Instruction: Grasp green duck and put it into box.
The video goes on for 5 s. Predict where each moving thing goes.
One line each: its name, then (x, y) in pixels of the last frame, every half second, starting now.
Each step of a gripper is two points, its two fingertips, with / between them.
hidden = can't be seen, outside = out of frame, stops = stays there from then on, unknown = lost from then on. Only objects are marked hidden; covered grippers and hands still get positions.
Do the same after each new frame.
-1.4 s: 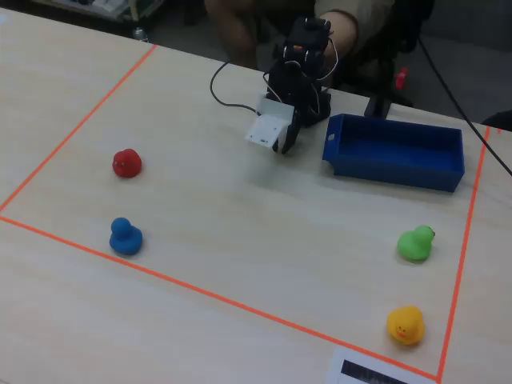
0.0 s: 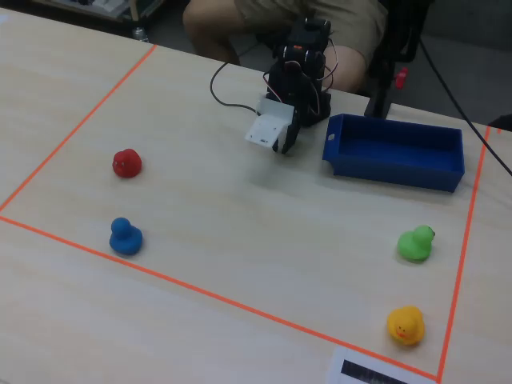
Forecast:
green rubber duck: (416, 244) (416, 244) (416, 244) (416, 244) (416, 244) (416, 244) (416, 244) (416, 244) (416, 244) (416, 212) (413, 158)
black robot gripper: (275, 151)/(283, 154) (275, 151)/(283, 154) (272, 150)/(278, 152) (313, 159)/(336, 161) (353, 177)/(390, 180) (383, 219)/(424, 224) (397, 224)/(440, 227) (401, 228)/(444, 231) (398, 235)/(442, 238) (398, 207)/(437, 209) (400, 156)/(430, 157)

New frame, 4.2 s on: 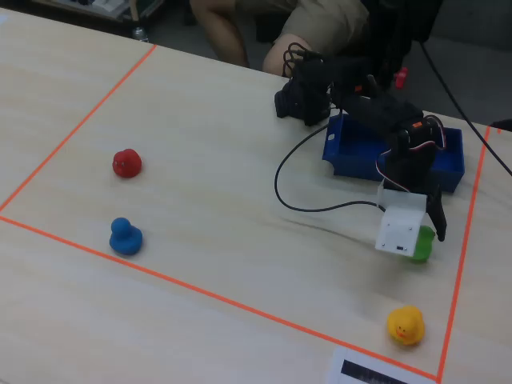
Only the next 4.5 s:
green rubber duck: (417, 244) (415, 191) (412, 137) (401, 128) (387, 129) (377, 135) (362, 142) (359, 145) stops
black robot gripper: (398, 238)/(442, 241) (399, 186)/(434, 188) (401, 135)/(427, 136) (392, 127)/(416, 126) (381, 130)/(404, 126) (378, 126)/(411, 123) (339, 126)/(367, 124) (267, 137)/(275, 136) (268, 156)/(275, 156) (276, 151)/(283, 154)

